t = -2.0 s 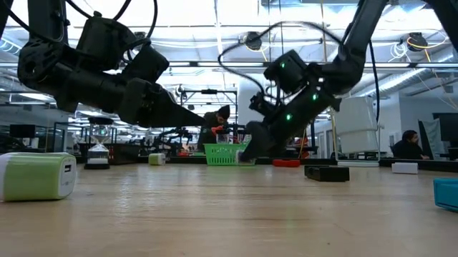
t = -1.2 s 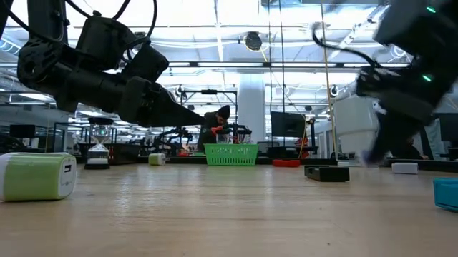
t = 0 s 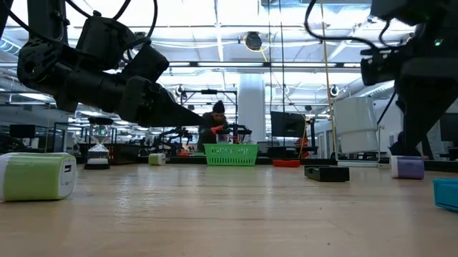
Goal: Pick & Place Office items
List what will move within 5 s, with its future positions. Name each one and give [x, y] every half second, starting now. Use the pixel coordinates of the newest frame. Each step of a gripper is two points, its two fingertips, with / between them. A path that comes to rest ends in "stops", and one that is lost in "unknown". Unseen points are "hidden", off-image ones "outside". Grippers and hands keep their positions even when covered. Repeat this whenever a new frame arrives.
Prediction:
robot's right gripper: [413, 139]/[413, 141] [411, 165]/[406, 162] [447, 130]/[441, 133] outside outside outside [402, 91]/[402, 91] [341, 117]/[341, 118] [325, 122]/[326, 124] [320, 154]/[330, 159] [326, 169]/[340, 167]

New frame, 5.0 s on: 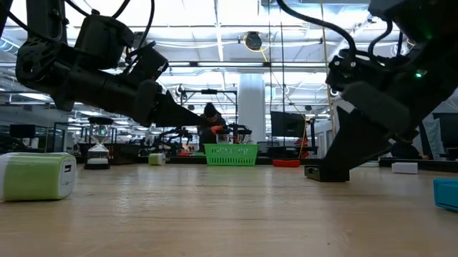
flat black box: [327, 173] [331, 171] [327, 170] [323, 170] [308, 147] [280, 105] [270, 87] [266, 79] [259, 78] [245, 78] [190, 71]
robot's left gripper: [205, 122]/[205, 122] [205, 123]/[205, 123] [206, 122]/[206, 122] [214, 127]/[215, 126] [237, 115]/[240, 93] [244, 104]/[250, 76] [259, 92]/[266, 70] [262, 84]/[266, 66] [262, 82]/[265, 73] [255, 79]/[256, 74] [177, 75]/[180, 74]
robot's right gripper: [326, 169]/[340, 167] [348, 159]/[364, 152] [338, 167]/[355, 163] [341, 177]/[347, 174] [324, 155]/[323, 151] [288, 104]/[288, 100] [281, 95]/[281, 91] [275, 83]/[276, 79] [269, 82]/[270, 78] [272, 82]/[277, 74] [276, 91]/[281, 83]

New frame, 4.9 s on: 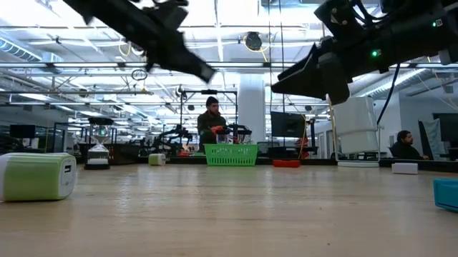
flat black box: [198, 67] [160, 86] [122, 105] [115, 109] [115, 109] [115, 109] hidden hidden hidden hidden hidden
robot's left gripper: [200, 72]/[202, 70] [119, 99]/[122, 100] [108, 122]/[112, 122] [108, 134]/[112, 135] [103, 136]/[114, 139] [108, 126]/[112, 127] [134, 104]/[135, 105] [154, 85]/[154, 85] [173, 92]/[172, 91] [189, 66]/[189, 65] [178, 73]/[178, 73]
robot's right gripper: [275, 88]/[280, 79] [279, 92]/[281, 89] [278, 90]/[278, 90] [277, 90]/[277, 90] [277, 90]/[277, 90] [277, 90]/[277, 90] [277, 91]/[277, 90] [277, 91]/[277, 91] [268, 98]/[268, 98] [269, 100]/[269, 100] [271, 104]/[271, 104]

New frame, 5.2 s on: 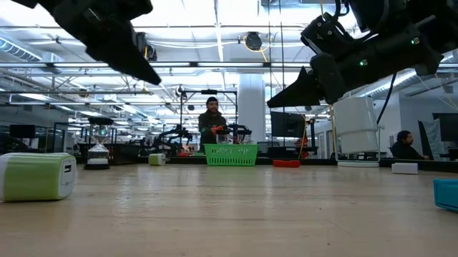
purple USB charger: hidden hidden hidden hidden hidden hidden [65, 162] [115, 134] [180, 97] [214, 75] [217, 66]
robot's left gripper: [162, 82]/[162, 81] [112, 116]/[106, 112] [46, 126]/[37, 124] [38, 110]/[36, 106] [27, 145]/[36, 147] [37, 167]/[48, 171] [46, 173]/[51, 175] [108, 144]/[109, 144] [194, 114]/[194, 113] [218, 85]/[215, 77] [225, 73]/[221, 65]
robot's right gripper: [271, 104]/[271, 104] [271, 103]/[271, 103] [271, 103]/[271, 103] [271, 104]/[271, 104] [271, 103]/[271, 103] [271, 102]/[271, 102] [271, 102]/[271, 102] [274, 109]/[274, 109] [273, 111]/[274, 113] [258, 69]/[256, 84] [247, 39]/[242, 60]

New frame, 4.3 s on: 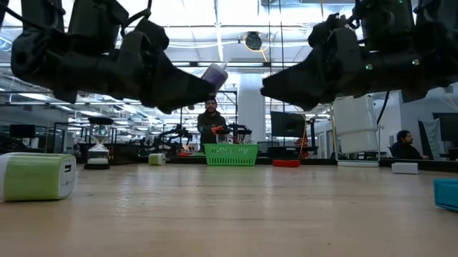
purple USB charger: [213, 79] [216, 69] [219, 60] [222, 53] [226, 47] [230, 41] [278, 41] [393, 48] hidden hidden hidden
robot's left gripper: [216, 93]/[214, 87] [224, 74]/[221, 66] [225, 72]/[221, 64] [225, 67]/[222, 59] [231, 59]/[229, 50] [232, 64]/[229, 56] [232, 81]/[228, 67] [230, 88]/[227, 79] [230, 89]/[227, 82] [229, 94]/[226, 88] [228, 96]/[225, 89]
robot's right gripper: [266, 82]/[264, 92] [248, 47]/[244, 66] [237, 36]/[234, 59] [227, 35]/[226, 57] [207, 32]/[208, 46] [207, 34]/[208, 42] [226, 17]/[226, 25] [346, 37]/[343, 48] outside outside outside

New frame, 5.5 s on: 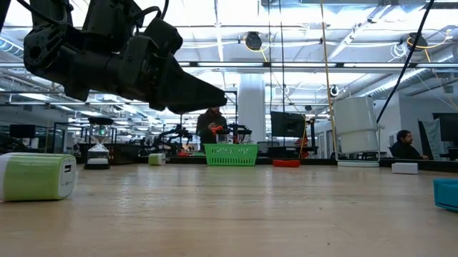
small white box: [404, 168] [404, 168] [404, 168] [404, 168] [404, 168] [404, 168] [407, 168] [372, 159] [323, 133] [291, 91] [287, 83]
robot's left gripper: [227, 100]/[224, 94] [226, 109]/[226, 108] [227, 111]/[227, 111] [226, 114]/[226, 114] [224, 118]/[225, 118] [224, 120]/[224, 119] [224, 121]/[224, 120] [224, 121]/[224, 121] [226, 120]/[226, 120] [252, 117]/[255, 117] [268, 92]/[280, 90]
robot's right gripper: outside outside [339, 102]/[339, 103] [410, 140]/[400, 136] [411, 152]/[386, 143] [428, 160]/[394, 155] [425, 164]/[399, 162] [395, 162]/[379, 157] [300, 113]/[297, 112] [298, 68]/[293, 73] [296, 59]/[290, 65]

